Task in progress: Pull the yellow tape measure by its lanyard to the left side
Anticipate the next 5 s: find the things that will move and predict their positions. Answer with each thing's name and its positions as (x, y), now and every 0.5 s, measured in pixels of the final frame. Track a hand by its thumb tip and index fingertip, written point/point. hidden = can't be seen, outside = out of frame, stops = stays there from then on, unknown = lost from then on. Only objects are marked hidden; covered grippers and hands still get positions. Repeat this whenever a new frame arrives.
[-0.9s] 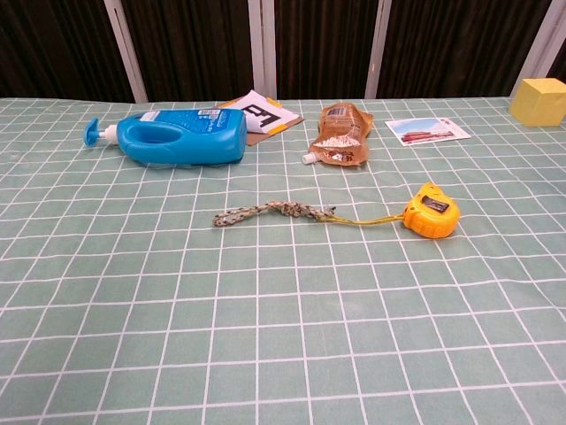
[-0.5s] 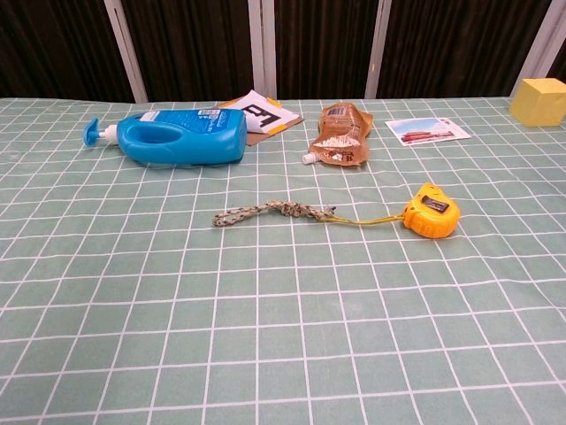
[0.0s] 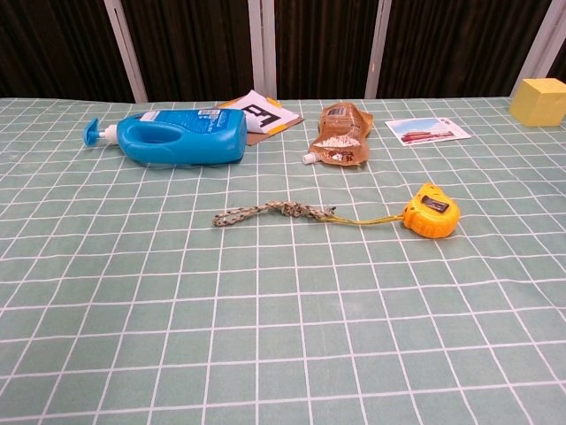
yellow tape measure: (432, 212) (432, 212) (432, 212) (432, 212) (432, 212) (432, 212) (432, 212) (432, 212) (426, 213) (382, 213) (279, 212)
braided cord lanyard: (278, 211) (278, 211) (278, 211) (278, 211) (278, 211) (278, 211) (278, 211) (276, 214) (268, 211) (223, 186) (123, 165)
left robot hand: outside (0, 173)/(18, 121) (74, 193)/(95, 148) (170, 206)/(177, 185) (211, 222)/(216, 208) (219, 224)/(223, 213) (217, 224)/(220, 216) (213, 225)/(214, 219) (201, 209)/(201, 202) (150, 172)/(149, 165) (69, 143)/(68, 136)

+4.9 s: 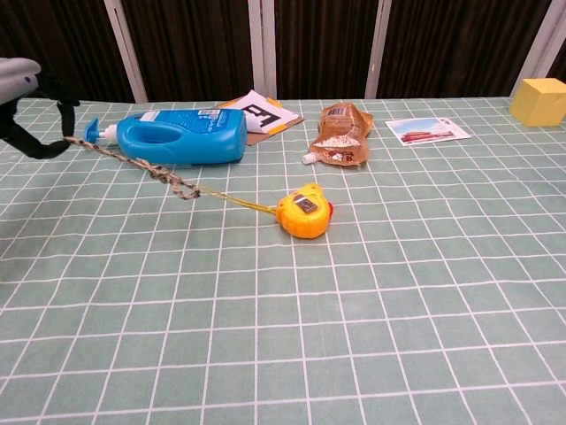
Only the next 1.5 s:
yellow tape measure: (304, 212) (180, 212) (129, 212) (122, 212)
braided cord lanyard: (144, 166) (39, 158) (18, 191) (18, 200)

